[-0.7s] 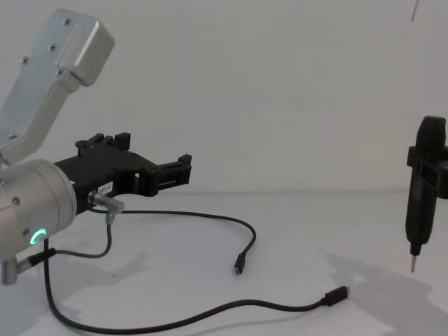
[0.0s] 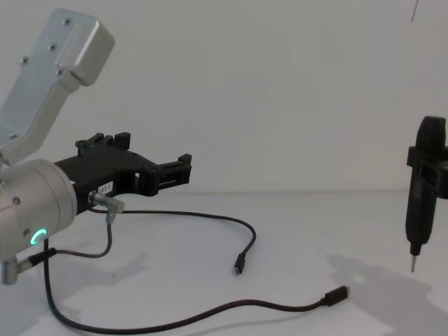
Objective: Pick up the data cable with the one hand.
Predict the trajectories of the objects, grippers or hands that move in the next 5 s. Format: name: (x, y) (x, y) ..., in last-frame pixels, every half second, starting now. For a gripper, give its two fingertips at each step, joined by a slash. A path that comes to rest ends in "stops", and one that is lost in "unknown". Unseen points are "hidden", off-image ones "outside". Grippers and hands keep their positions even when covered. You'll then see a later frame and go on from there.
left gripper: (186, 168)/(124, 141) (187, 168)/(124, 141) (193, 170)/(132, 142) (207, 177)/(148, 146) (228, 198)/(174, 166) (246, 234)/(196, 201) (261, 269)/(215, 236) (268, 301)/(222, 266) (265, 316)/(227, 286) (256, 316)/(234, 297) (244, 310)/(238, 302)

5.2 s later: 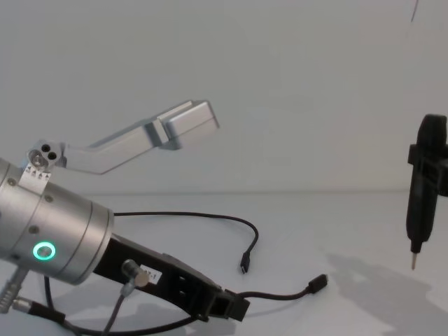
black data cable: (176, 278) (176, 264) (177, 252) (177, 246) (178, 243) stops
black voltage tester pen: (425, 183) (424, 135) (419, 101) (404, 104) (395, 112) (391, 119) (392, 122) (392, 124) (388, 124) (382, 122) (378, 120)
left gripper: (244, 310)/(238, 302) (248, 276)/(241, 268) (250, 248)/(244, 240) (251, 238)/(245, 230) (252, 233)/(246, 225) stops
right gripper: (414, 155)/(433, 152) (417, 104)/(434, 104) (415, 68)/(431, 70) (399, 70)/(415, 73) (390, 78)/(405, 81) (387, 86)/(403, 88) (387, 89)/(403, 91) (388, 91)/(403, 94) (384, 91)/(399, 93) (377, 90)/(393, 92) (374, 88)/(389, 90)

